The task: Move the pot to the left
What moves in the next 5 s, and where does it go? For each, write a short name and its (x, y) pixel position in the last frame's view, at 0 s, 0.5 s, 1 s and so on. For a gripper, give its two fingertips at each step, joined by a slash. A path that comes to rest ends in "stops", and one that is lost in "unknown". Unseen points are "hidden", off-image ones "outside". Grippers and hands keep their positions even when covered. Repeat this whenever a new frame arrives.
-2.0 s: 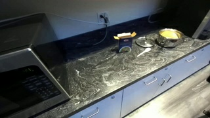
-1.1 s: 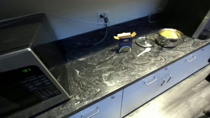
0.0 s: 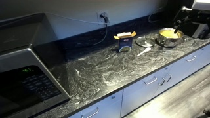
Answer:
gripper: (199, 37)/(175, 32) (191, 46)/(171, 41) (188, 44)/(170, 38) (175, 40)/(162, 35) (170, 40)/(158, 35) (170, 41)/(159, 37) (170, 43)/(159, 38) (167, 44)/(161, 41) (163, 43)/(162, 43) (159, 40)/(158, 40) (162, 37)/(161, 36)

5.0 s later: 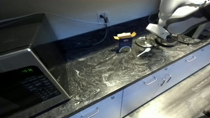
steel saucepan with black handle: (169, 37) (169, 37) (170, 35) (173, 32) (172, 32) (168, 34) (162, 37) (154, 41) (143, 49) (132, 54) (123, 49)
gripper: (162, 37)/(161, 36) (162, 38)/(161, 38) (163, 37)/(162, 37) (166, 36)/(165, 35) (167, 40)/(166, 39) (168, 43)/(167, 42) (162, 44)/(161, 44) (158, 49)/(157, 49) (151, 59)/(149, 59) (144, 65)/(143, 65) (136, 58)/(135, 58)

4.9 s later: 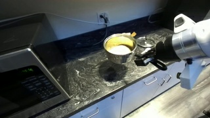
steel saucepan with black handle: (124, 50) (119, 47) (119, 51) (119, 54) (119, 55) stops
gripper: (137, 59)/(136, 60) (131, 55)/(130, 56) (129, 60)/(128, 61) (129, 63)/(128, 63) (128, 64)/(127, 64) (128, 65)/(127, 65) (129, 63)/(126, 66) (133, 62)/(124, 68) (135, 64)/(125, 71) (137, 57)/(126, 64) (150, 43)/(137, 49)

